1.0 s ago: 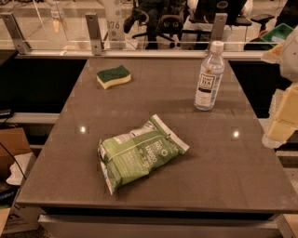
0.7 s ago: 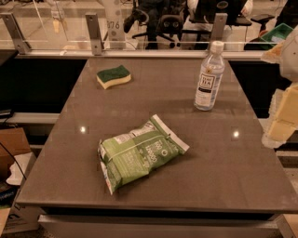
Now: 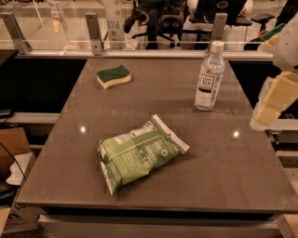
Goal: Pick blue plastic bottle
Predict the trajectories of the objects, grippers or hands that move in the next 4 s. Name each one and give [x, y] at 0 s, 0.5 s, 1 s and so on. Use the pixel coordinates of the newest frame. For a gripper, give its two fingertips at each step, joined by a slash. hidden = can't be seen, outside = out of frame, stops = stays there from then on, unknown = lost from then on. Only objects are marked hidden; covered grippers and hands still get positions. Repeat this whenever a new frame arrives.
clear plastic bottle with white cap: [209, 78] [209, 78] [209, 78] [209, 78] [209, 78] [209, 78] [208, 78] [206, 67] [203, 53]
robot gripper: [256, 126]/[259, 102] [243, 110]/[250, 88] [232, 95]/[239, 78] [222, 91]/[228, 74] [215, 89]/[221, 73] [208, 85]/[213, 72] [203, 81]/[207, 72] [201, 71]/[205, 62] [198, 58]/[202, 49]

